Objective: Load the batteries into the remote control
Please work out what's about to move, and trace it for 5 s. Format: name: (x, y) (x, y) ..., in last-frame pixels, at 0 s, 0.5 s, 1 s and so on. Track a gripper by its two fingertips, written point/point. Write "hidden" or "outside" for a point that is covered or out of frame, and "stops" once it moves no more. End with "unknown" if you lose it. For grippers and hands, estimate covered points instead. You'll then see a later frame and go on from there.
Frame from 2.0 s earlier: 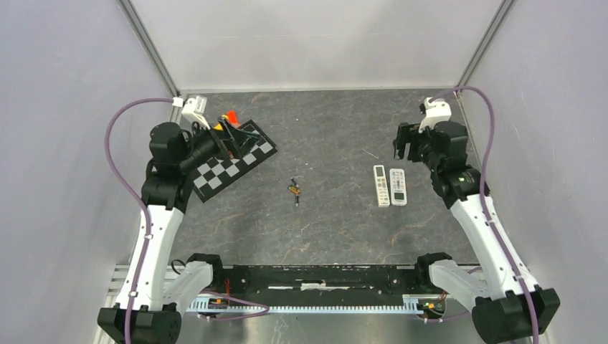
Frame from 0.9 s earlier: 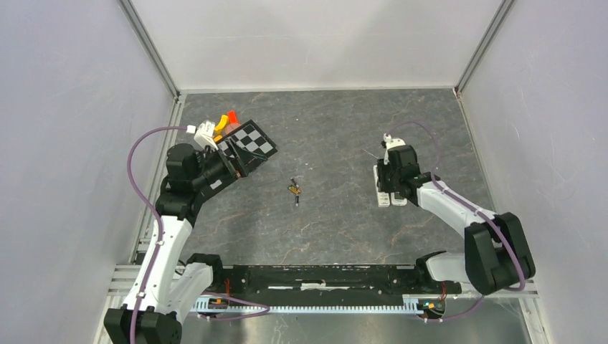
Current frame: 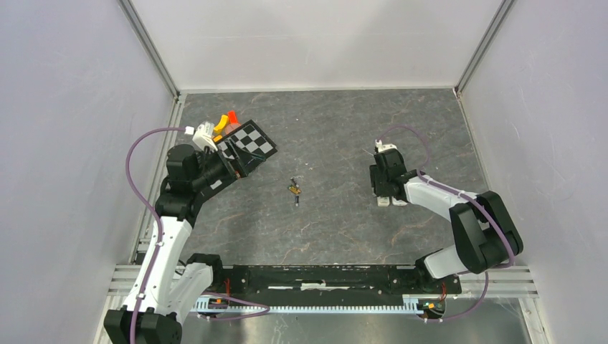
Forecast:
long white remote control: (381, 185) (357, 180) (320, 173) (312, 178) (308, 179) (304, 175) (300, 169) (294, 165) (289, 172) stops
white battery cover: hidden hidden (322, 189) (320, 195) (317, 197) (313, 191) (309, 184) (305, 179) (303, 186) (304, 185) (305, 180)
robot's left gripper: (247, 163)/(263, 158) (250, 165)/(266, 158) (298, 170)/(308, 168) (308, 165)/(311, 162) (305, 169)/(308, 165) (294, 173)/(299, 167) (290, 173)/(300, 162) (285, 162)/(296, 161) (288, 175)/(292, 179) (291, 173)/(293, 175) (293, 170)/(294, 171)
robot's right gripper: (376, 191)/(388, 189) (354, 186)/(362, 185) (317, 179)/(318, 178) (315, 185)/(313, 185) (311, 184)/(315, 179) (303, 191)/(316, 179) (302, 190)/(305, 188) (298, 178)/(299, 175) (297, 183)/(297, 181) (297, 185)/(297, 183) (297, 184)/(298, 175)

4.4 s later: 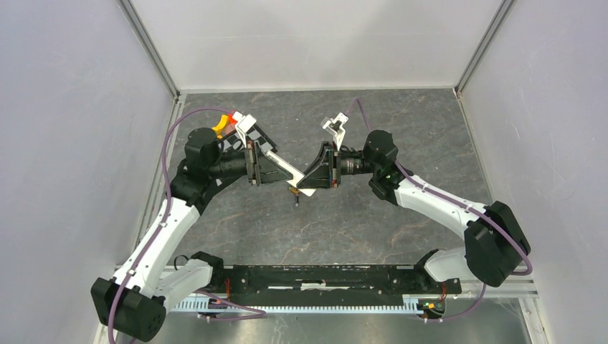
white battery cover: (304, 186) (305, 181) (306, 176) (307, 171) (305, 169) (306, 168) (308, 171) (310, 173) (312, 173) (314, 174) (318, 174)
robot's left gripper: (291, 174)/(293, 176) (293, 172)/(294, 173) (293, 164)/(294, 163) (293, 161)/(293, 160) (292, 159)/(292, 158) (293, 162)/(294, 161) (291, 163)/(292, 161) stops
robot's right gripper: (297, 185)/(297, 183) (298, 186)/(298, 182) (307, 173)/(309, 168) (296, 159)/(298, 157) (298, 161)/(298, 161) (302, 165)/(302, 164) (303, 166)/(305, 167) (304, 170)/(308, 173) (308, 174)/(310, 176) (309, 176)/(311, 178) (310, 180)/(310, 180)

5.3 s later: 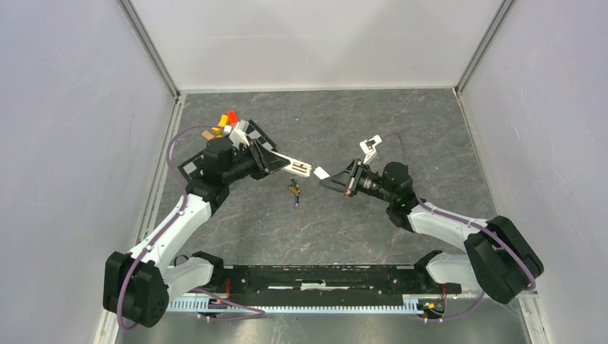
long white remote control: (286, 163) (285, 167) (285, 171) (291, 184) (292, 188) (290, 174) (285, 165) (272, 163) (255, 166) (242, 169) (241, 169)
white battery cover: (324, 175) (330, 192) (335, 209) stops
robot's left gripper: (286, 163)/(288, 161) (282, 165)/(285, 164) (285, 171)/(288, 169) (293, 186)/(295, 187) (293, 189)/(296, 193) (291, 161)/(294, 164) (293, 155)/(294, 155) (265, 149)/(269, 148) (251, 158)/(255, 157) (237, 161)/(242, 159) (236, 161)/(240, 160)
robot's right gripper: (320, 183)/(320, 183) (333, 207)/(336, 207) (335, 198)/(351, 193) (308, 205)/(309, 184) (302, 207)/(302, 205) (297, 191)/(297, 189) (294, 189)/(293, 184) (302, 182)/(313, 176) (296, 178)/(300, 175) (297, 172)/(303, 167) (292, 179)/(298, 173)

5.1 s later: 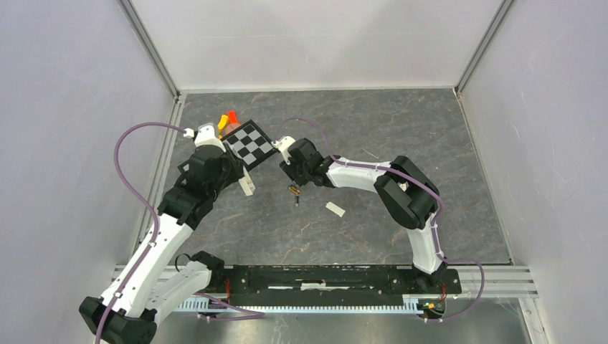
small black battery: hidden hidden hidden hidden hidden hidden (314, 192) (314, 186) (313, 179) hidden hidden
robot's right gripper: (293, 179)/(299, 173) (300, 180)/(304, 176) (319, 182)/(319, 182) (330, 190)/(331, 186) (306, 190)/(314, 185) (308, 196)/(318, 198) (310, 189)/(321, 192) (315, 186)/(326, 189) (313, 175)/(327, 178) (320, 179)/(331, 181) (326, 182)/(327, 182)

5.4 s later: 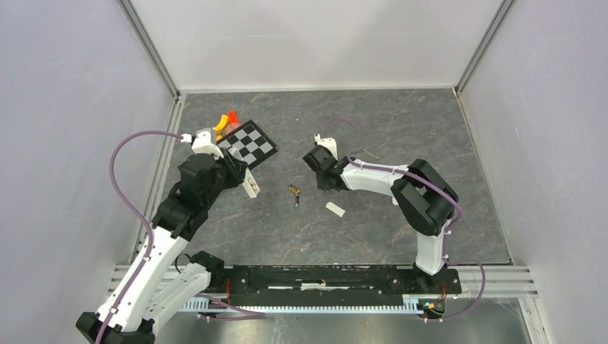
long white remote control: (245, 172) (254, 173) (279, 171) (294, 166) (297, 162) (297, 161) (297, 160) (296, 158) (297, 157) (297, 156) (298, 146)
small black battery: hidden hidden (330, 157) (319, 164) (308, 171) (304, 173) (304, 173) (305, 171) (306, 170) (307, 169) (308, 158)
robot's left gripper: (240, 164)/(245, 163) (247, 164)/(252, 163) (285, 165)/(288, 165) (296, 155)/(298, 155) (299, 152)/(300, 151) (299, 151)/(300, 150) (300, 150)/(301, 149) (300, 149)/(301, 148) (301, 148)/(301, 146) (301, 147)/(301, 145) (300, 135)/(300, 134)
robot's right gripper: (325, 183)/(329, 182) (327, 186)/(327, 186) (331, 161)/(331, 161) (319, 159)/(319, 159) (306, 166)/(306, 166) (303, 170)/(303, 170) (301, 172)/(303, 169) (302, 165)/(302, 165) (304, 164)/(306, 162) (304, 166)/(308, 161) (308, 162)/(324, 152)

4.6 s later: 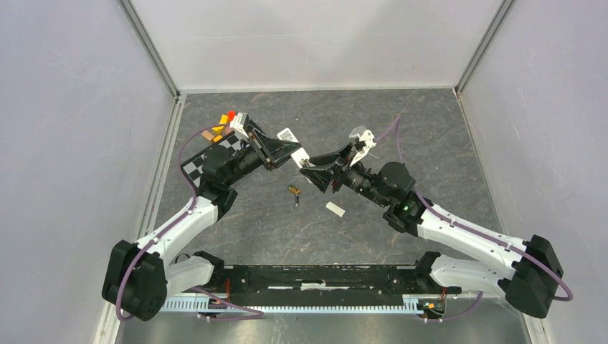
long white remote control: (297, 156) (298, 144) (300, 139) (301, 134) (301, 133) (301, 133) (300, 133) (301, 134) (302, 138) (301, 140) (300, 142)
small black battery: (307, 168) (309, 155) (310, 151) (311, 147) (311, 146) (311, 146) (311, 146) (311, 147) (312, 151) (312, 153) (311, 156)
robot's left gripper: (300, 146)/(301, 144) (300, 133)/(300, 132) (301, 124)/(301, 122) (303, 122)/(303, 121) (304, 122)/(304, 120) (304, 121)/(304, 120) (304, 122)/(304, 121) (304, 123)/(304, 121) (305, 127)/(305, 126) (304, 131)/(305, 129) (302, 132)/(303, 131)
robot's right gripper: (302, 167)/(309, 158) (316, 157)/(331, 152) (314, 148)/(321, 154) (305, 134)/(309, 141) (303, 134)/(306, 138) (302, 135)/(304, 138) (309, 138)/(311, 140) (307, 143)/(308, 144) (310, 147)/(315, 149) (310, 150)/(313, 151) (307, 152)/(315, 154)

